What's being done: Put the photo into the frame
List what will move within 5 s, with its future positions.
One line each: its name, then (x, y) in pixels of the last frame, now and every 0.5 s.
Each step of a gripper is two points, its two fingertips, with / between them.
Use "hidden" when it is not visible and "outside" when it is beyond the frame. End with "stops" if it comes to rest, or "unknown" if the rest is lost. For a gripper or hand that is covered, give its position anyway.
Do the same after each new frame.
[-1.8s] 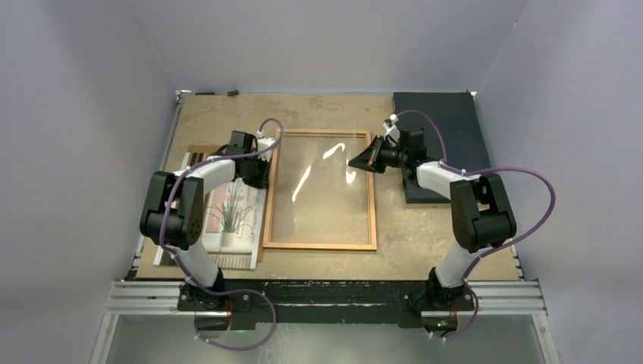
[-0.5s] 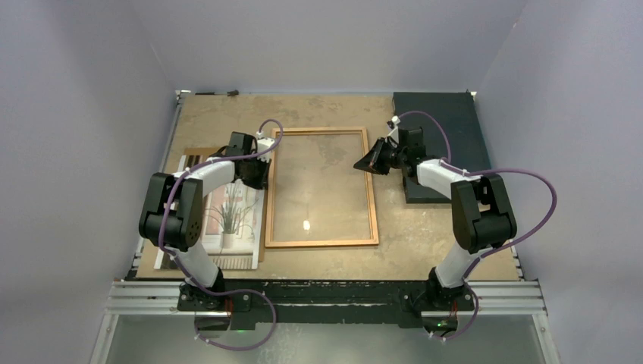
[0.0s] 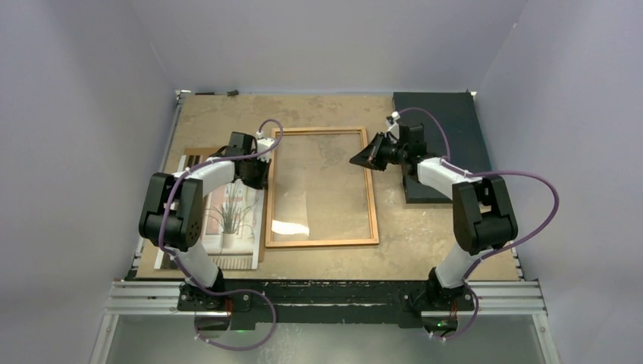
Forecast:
robot's right gripper: (350, 161)/(350, 161) (341, 150)/(341, 150) (343, 151)/(343, 151) (343, 155)/(343, 155) (345, 157)/(345, 157) (346, 165)/(346, 166) (342, 163)/(342, 163) (342, 162)/(343, 163) (335, 164)/(349, 172) (330, 163)/(350, 170) (326, 162)/(350, 167)

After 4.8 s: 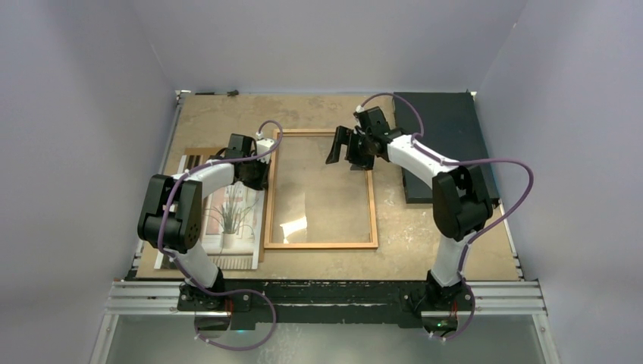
robot's left gripper: (268, 187)/(269, 187) (268, 187)/(269, 187) (268, 187)/(269, 187) (268, 187)/(269, 187) (268, 187)/(269, 187) (268, 187)/(269, 187) (268, 187)/(269, 187) (269, 187)/(270, 187) (273, 185)/(274, 185) (223, 168)/(226, 168) (161, 193)/(184, 195)
robot's right gripper: (327, 162)/(350, 168) (330, 162)/(356, 167) (335, 165)/(361, 168) (337, 168)/(363, 171) (340, 167)/(366, 169) (341, 166)/(367, 168) (345, 169)/(371, 173) (353, 170)/(376, 177) (352, 161)/(375, 168) (311, 150)/(337, 153) (241, 200)/(267, 194)

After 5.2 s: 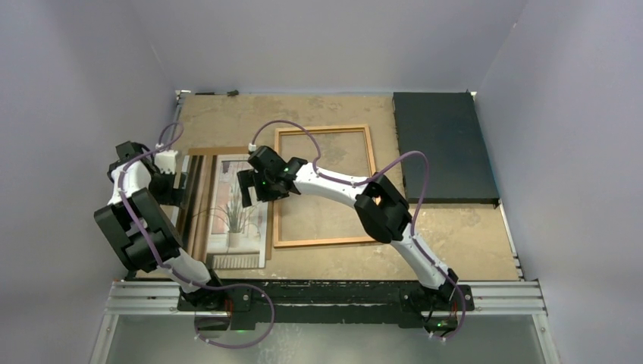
plant photo print: (222, 209) (222, 209) (221, 211) (221, 211) (224, 210) (222, 209) (221, 207) (222, 192) (231, 157) (247, 142) (248, 144)
robot's left gripper: (161, 205)/(184, 207) (171, 217)/(188, 218) (176, 216)/(183, 216) (178, 216)/(182, 216) (181, 215)/(183, 215) (184, 215)/(185, 215) (185, 215)/(186, 215) (174, 203)/(195, 203) (240, 141)/(264, 157) (244, 151)/(265, 168) (246, 154)/(248, 156)
robot's right gripper: (245, 205)/(270, 199) (247, 204)/(273, 199) (247, 207)/(273, 202) (248, 203)/(272, 202) (247, 201)/(271, 201) (244, 197)/(267, 199) (241, 195)/(258, 197) (255, 192)/(256, 192) (253, 141)/(253, 141) (259, 130)/(259, 130) (257, 129)/(259, 130)

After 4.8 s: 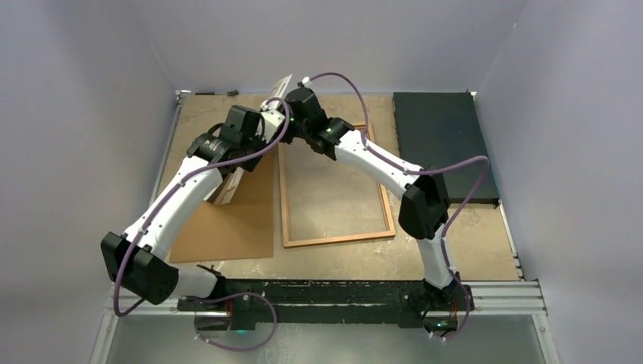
plant photo print: (248, 144) (248, 145) (250, 139) (256, 120) (255, 142) (254, 164) (256, 165) (256, 165) (256, 165) (254, 163) (251, 159)
robot's left gripper: (244, 153)/(252, 159) (245, 152)/(246, 153) (243, 113)/(244, 114) (246, 70)/(248, 70) (241, 67)/(242, 67) (210, 171)/(211, 172) (213, 183)/(213, 183) (213, 183)/(214, 183) (214, 183)/(214, 183) (216, 183)/(217, 183) (230, 123)/(255, 132)
robot's right gripper: (258, 129)/(259, 130) (251, 122)/(270, 136) (295, 101)/(306, 114) (281, 128)/(289, 139) (273, 128)/(277, 141) (276, 138)/(289, 149) (285, 159)/(303, 170) (291, 157)/(307, 164) (291, 155)/(304, 161) (295, 153)/(296, 154) (287, 145)/(287, 145)

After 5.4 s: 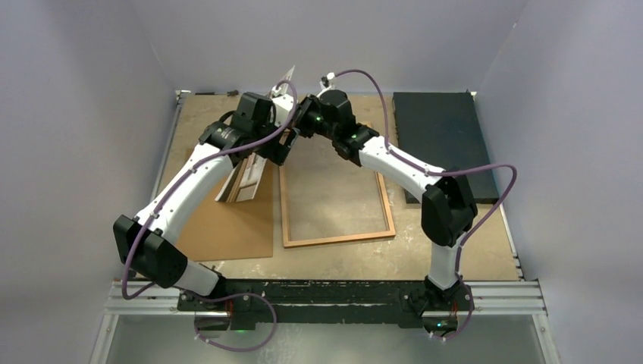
plant photo print: (253, 147) (253, 147) (255, 141) (260, 100) (263, 94) (262, 176) stops
robot's left gripper: (262, 140)/(286, 154) (260, 147)/(270, 153) (259, 141)/(260, 141) (252, 95)/(253, 95) (253, 56)/(255, 56) (242, 88)/(243, 89) (203, 158)/(204, 158) (212, 164)/(213, 165) (215, 170)/(216, 170) (217, 172)/(218, 172) (220, 163)/(221, 163)
robot's right gripper: (278, 119)/(278, 119) (278, 121)/(278, 121) (271, 115)/(285, 127) (303, 99)/(314, 109) (297, 120)/(299, 128) (277, 116)/(282, 123) (288, 132)/(305, 139) (301, 161)/(316, 167) (303, 169)/(317, 175) (303, 168)/(312, 172) (302, 165)/(302, 165)

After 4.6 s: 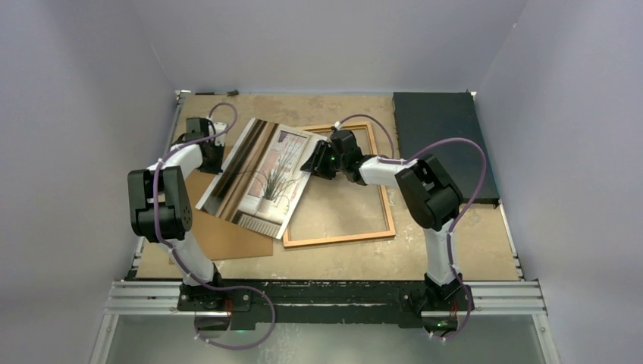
plant photo print: (262, 176) (261, 174) (259, 172) (260, 168) (262, 165) (262, 164) (260, 166) (262, 162) stops
robot's left gripper: (217, 172)/(218, 172) (219, 153)/(220, 153) (195, 148)/(196, 148) (204, 156)/(205, 156) (211, 154)/(212, 154) (211, 155)/(212, 154) (211, 158)/(214, 157) (235, 136)/(264, 145) (275, 156)/(299, 175) (275, 164)/(287, 173) (280, 168)/(281, 168)
robot's right gripper: (302, 168)/(311, 172) (301, 163)/(301, 163) (300, 153)/(300, 153) (300, 148)/(300, 148) (299, 141)/(299, 141) (298, 141)/(298, 141) (296, 143)/(296, 143) (295, 136)/(295, 136) (296, 135)/(296, 135) (296, 133)/(296, 133) (294, 130)/(303, 137)

